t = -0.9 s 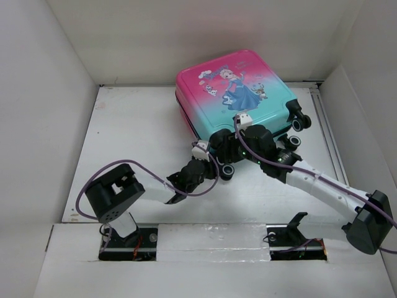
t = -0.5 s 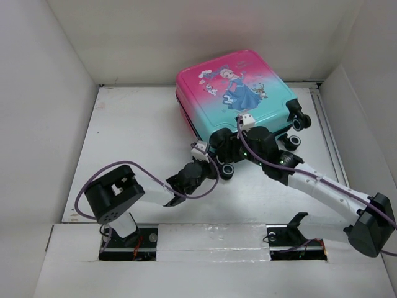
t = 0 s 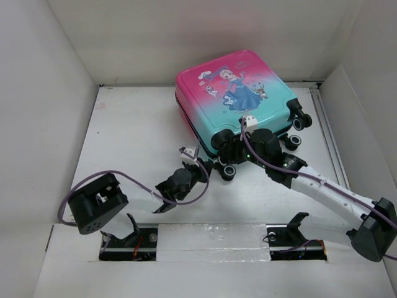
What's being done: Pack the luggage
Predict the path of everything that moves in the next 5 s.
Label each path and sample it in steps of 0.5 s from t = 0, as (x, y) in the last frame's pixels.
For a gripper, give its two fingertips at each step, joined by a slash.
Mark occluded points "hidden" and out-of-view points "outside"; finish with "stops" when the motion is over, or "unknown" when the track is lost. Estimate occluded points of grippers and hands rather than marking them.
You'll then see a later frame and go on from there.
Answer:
pink and teal suitcase: (236, 105) (238, 106) (238, 106) (238, 105) (238, 105) (236, 106) (235, 105) (233, 104) (231, 104) (224, 105) (216, 106)
robot's left gripper: (211, 162)/(212, 162) (203, 159)/(205, 160) (218, 162)/(233, 168) (218, 160)/(224, 161) (206, 156)/(209, 156) (197, 149)/(200, 150) (195, 149)/(197, 149) (194, 146)/(195, 146) (187, 144)/(188, 144) (170, 139)/(171, 138) (134, 142)/(147, 127)
robot's right gripper: (220, 152)/(229, 148) (225, 154)/(234, 150) (222, 155)/(231, 151) (222, 154)/(231, 150) (222, 155)/(231, 151) (220, 155)/(228, 152) (218, 154)/(227, 150) (218, 154)/(227, 150) (216, 155)/(224, 151) (218, 168)/(218, 168) (215, 177)/(222, 171)

